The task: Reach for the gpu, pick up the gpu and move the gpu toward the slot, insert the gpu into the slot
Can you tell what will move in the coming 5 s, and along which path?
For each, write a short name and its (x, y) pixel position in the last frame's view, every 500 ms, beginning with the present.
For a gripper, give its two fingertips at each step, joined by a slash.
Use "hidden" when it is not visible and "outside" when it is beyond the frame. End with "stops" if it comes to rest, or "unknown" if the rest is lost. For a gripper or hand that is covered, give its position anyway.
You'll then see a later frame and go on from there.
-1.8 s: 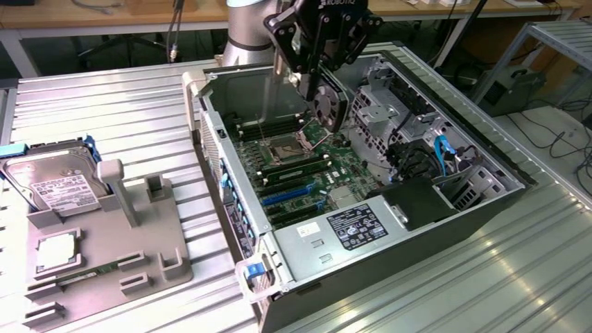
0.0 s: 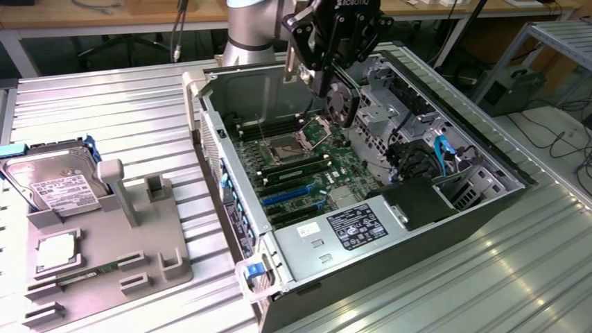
graphics card with black fan: (325, 86) (329, 84) (333, 84) (336, 83) (340, 82) (348, 81) (353, 80) (358, 80) stops
gripper: (331, 91)/(319, 94) (335, 89)/(323, 91) (338, 89)/(326, 91) (341, 89)/(330, 91) (346, 89)/(335, 91) (352, 88)/(341, 90) (358, 88)/(347, 90) (364, 87)/(354, 89) stops

